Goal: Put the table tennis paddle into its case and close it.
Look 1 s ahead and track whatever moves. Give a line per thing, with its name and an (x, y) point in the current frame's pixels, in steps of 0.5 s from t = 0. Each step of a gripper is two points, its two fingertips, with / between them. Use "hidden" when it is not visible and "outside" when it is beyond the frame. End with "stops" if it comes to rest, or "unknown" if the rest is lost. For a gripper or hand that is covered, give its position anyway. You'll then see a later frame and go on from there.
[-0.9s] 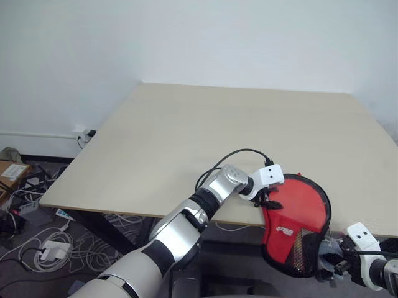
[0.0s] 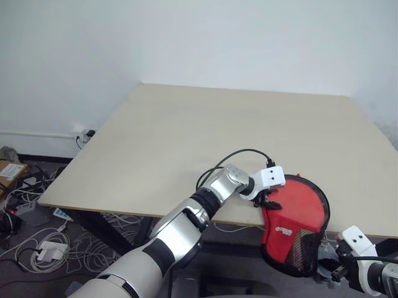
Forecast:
left gripper: (282, 207)/(278, 191) (282, 205)/(275, 199) (278, 202)/(268, 200)
right gripper: (318, 263)/(331, 251) (319, 263)/(328, 244) (318, 261)/(325, 237)

